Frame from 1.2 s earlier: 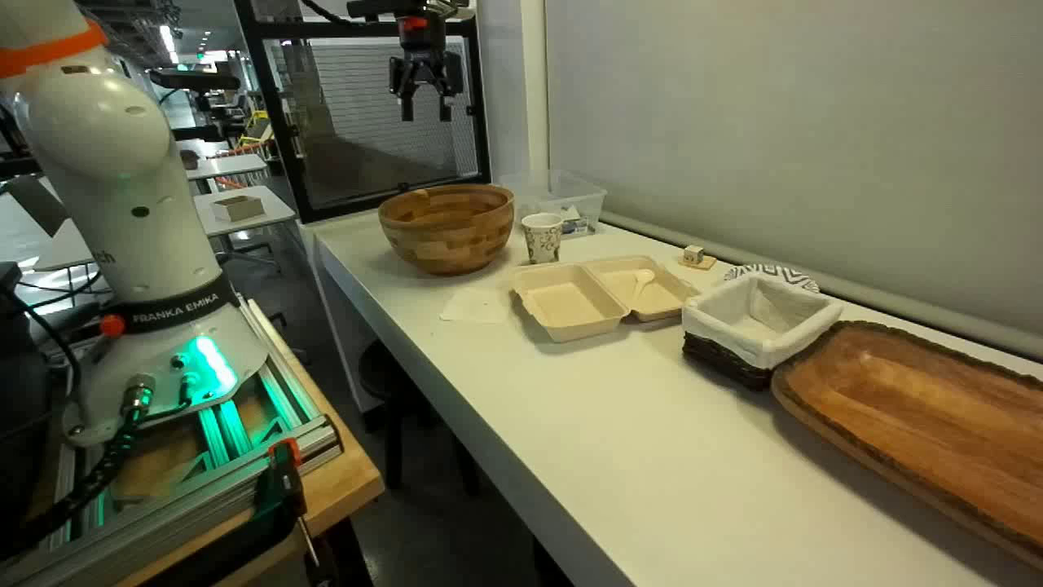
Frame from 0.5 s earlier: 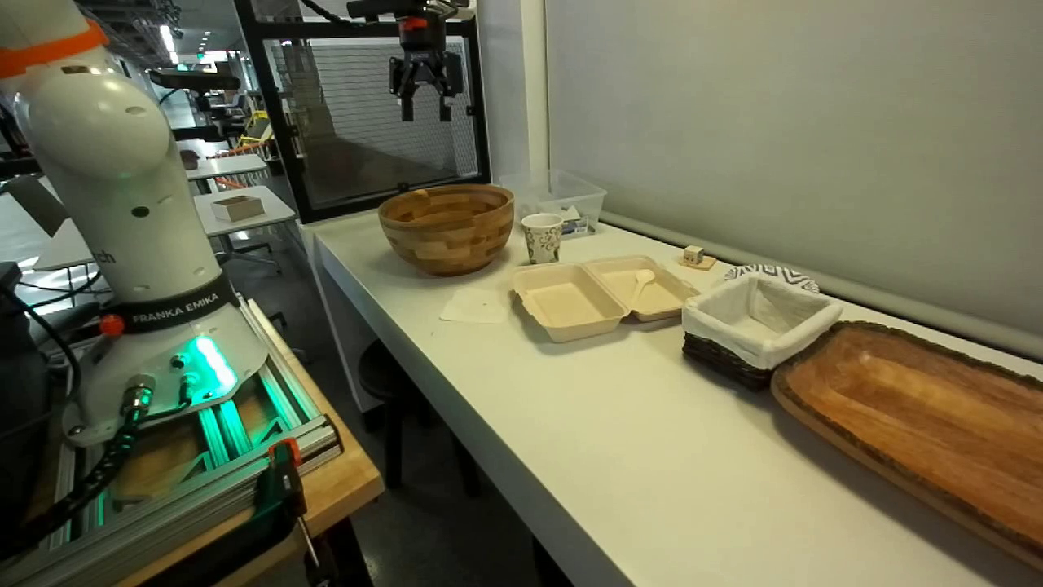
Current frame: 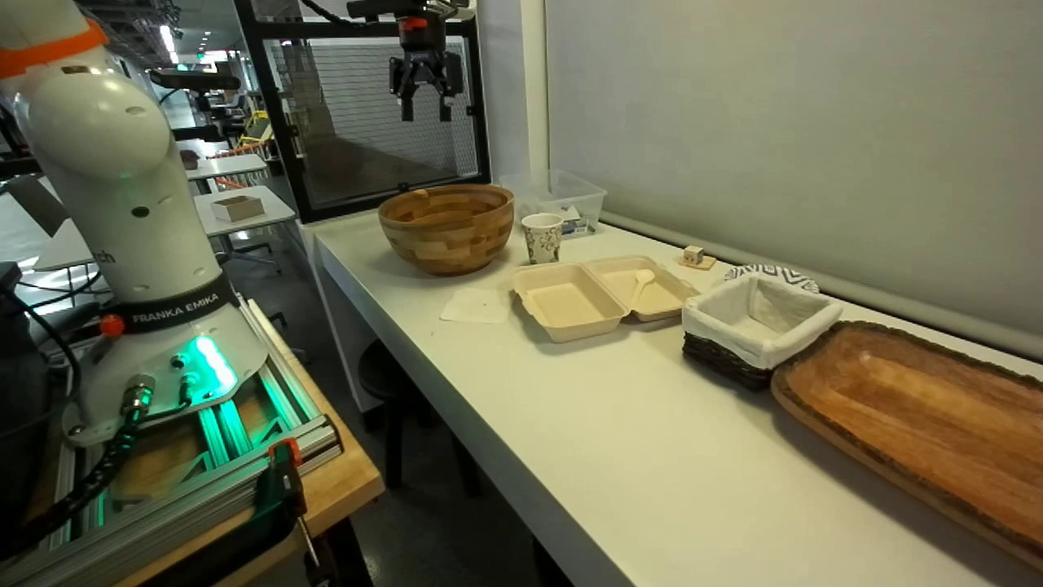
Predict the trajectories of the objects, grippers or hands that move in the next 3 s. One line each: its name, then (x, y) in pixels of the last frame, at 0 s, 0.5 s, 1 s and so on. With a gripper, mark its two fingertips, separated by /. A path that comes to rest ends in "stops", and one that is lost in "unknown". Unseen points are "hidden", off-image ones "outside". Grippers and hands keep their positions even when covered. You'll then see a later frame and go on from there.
gripper: (446, 121)/(410, 121) (446, 121)/(410, 121) (446, 121)/(410, 121) (447, 121)/(412, 121) (496, 112)/(455, 119) (495, 152)/(457, 145) (494, 159)/(457, 151)

